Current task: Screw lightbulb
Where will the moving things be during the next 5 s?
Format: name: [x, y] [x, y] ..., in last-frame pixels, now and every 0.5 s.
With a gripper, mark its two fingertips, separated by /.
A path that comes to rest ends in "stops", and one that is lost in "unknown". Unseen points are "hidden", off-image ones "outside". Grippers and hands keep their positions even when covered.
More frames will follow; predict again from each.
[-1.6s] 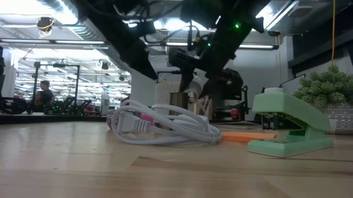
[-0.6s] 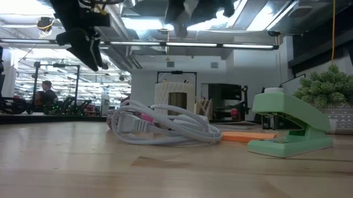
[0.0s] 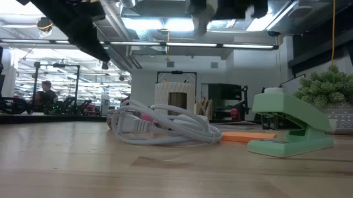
white light bulb: [203, 15] [188, 30] [174, 44] [159, 59] [159, 10] [156, 21] [176, 23] [185, 34] [181, 55] [178, 68] [177, 72]
robot's left gripper: [109, 61]/[110, 60] [125, 65]/[127, 61] [138, 64]/[140, 57] [142, 69]/[143, 61] [141, 69]/[142, 61] [141, 70]/[143, 61] [138, 75]/[140, 65] [138, 74]/[141, 62] [142, 66]/[144, 53] [147, 53]/[149, 39] [154, 54]/[156, 41]
robot's right gripper: [191, 12]/[210, 18] [191, 48]/[209, 49] [184, 62]/[203, 58] [146, 57]/[162, 53] outside [147, 27]/[151, 34] [166, 18]/[167, 29] [179, 21]/[179, 34] [174, 55]/[177, 63] [166, 70]/[171, 74] [166, 78]/[172, 82]

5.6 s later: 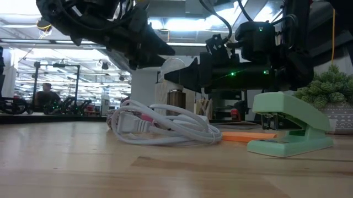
white light bulb: [175, 78] [175, 78] [174, 77] [174, 77] [174, 77] [171, 77] [170, 76] [166, 77] stops
brass lamp socket: [176, 108] [176, 108] [176, 108] [176, 108] [175, 108] [172, 108] [170, 108] [167, 109] [165, 109] stops
robot's left gripper: [169, 63]/[174, 53] [169, 64]/[173, 57] [170, 62]/[171, 57] [170, 61]/[171, 56] [170, 61]/[170, 56] [171, 65]/[171, 60] [172, 62]/[172, 56] [173, 62]/[172, 57] [172, 63]/[172, 58] [173, 56]/[173, 50] [171, 56]/[173, 51]
robot's right gripper: [165, 78]/[170, 82] [165, 78]/[170, 82] [165, 78]/[170, 82] [165, 78]/[170, 82] [165, 79]/[171, 82] [160, 81]/[167, 84] [161, 83]/[168, 83] [157, 81]/[165, 80] [156, 85]/[163, 85] stops

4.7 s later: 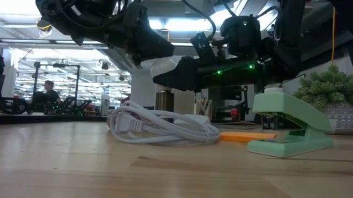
brass lamp socket: [164, 109] [164, 109] [164, 108] [162, 108] [159, 108] [159, 108] [158, 108] [158, 108] [157, 108] [161, 108] [161, 108]
robot's left gripper: [173, 53]/[173, 48] [167, 68]/[169, 63] [165, 69]/[168, 65] [166, 68]/[168, 64] [165, 69]/[167, 65] [163, 58]/[165, 53] [163, 58]/[164, 54] [163, 58]/[164, 53] [162, 59]/[164, 54] [161, 61]/[163, 56] [161, 56]/[162, 50]
robot's right gripper: [155, 85]/[162, 85] [155, 85]/[162, 85] [155, 85]/[162, 85] [153, 90]/[163, 91] [144, 89]/[157, 91] [144, 90]/[157, 91] [144, 90]/[157, 91] [144, 89]/[157, 91] [143, 89]/[154, 93] [145, 89]/[155, 93] [146, 90]/[156, 94]

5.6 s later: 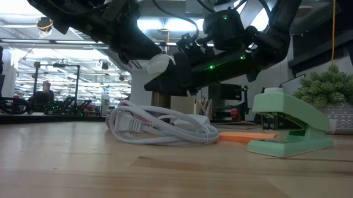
robot's right gripper: [146, 89]/[155, 93] [145, 87]/[153, 92] [145, 89]/[154, 94] [149, 93]/[156, 97] [179, 90]/[181, 94] [182, 89]/[183, 94] [182, 91]/[184, 92] [183, 91]/[183, 91] [173, 67]/[174, 67] [165, 55]/[166, 55] [165, 57]/[165, 57]

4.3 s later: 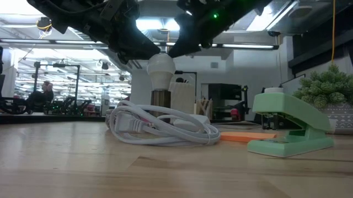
robot's left gripper: [157, 62]/[157, 57] [157, 62]/[157, 57] [157, 62]/[157, 57] [157, 61]/[157, 56] [158, 51]/[158, 45] [141, 50]/[139, 44] [148, 60]/[147, 58] [149, 64]/[149, 64] [150, 64]/[150, 64] [148, 51]/[148, 51] [153, 65]/[153, 65]
robot's right gripper: [169, 57]/[169, 57] [165, 57]/[166, 57] [162, 52]/[162, 52] [163, 54]/[163, 54] stops

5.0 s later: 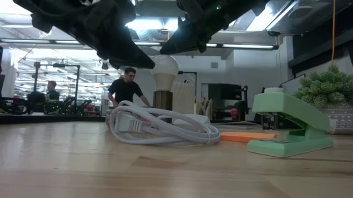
white light bulb: [164, 76] [165, 77] [166, 77] [166, 77] [167, 77] [167, 78] [169, 78] [170, 78] [171, 78] [173, 79] [174, 79]
brass lamp socket: [163, 108] [164, 109] [164, 109] [165, 109] [165, 109] [165, 109] [168, 109] [168, 109] [170, 110] [171, 110] [173, 110]
robot's left gripper: [153, 65]/[153, 65] [153, 67]/[153, 67] [152, 70]/[152, 70] [151, 48]/[151, 48] [155, 56]/[155, 56] [157, 66]/[157, 66] [155, 67]/[155, 67] [155, 52]/[155, 52] [158, 53]/[158, 53] [163, 65]/[163, 65] [161, 66]/[161, 66]

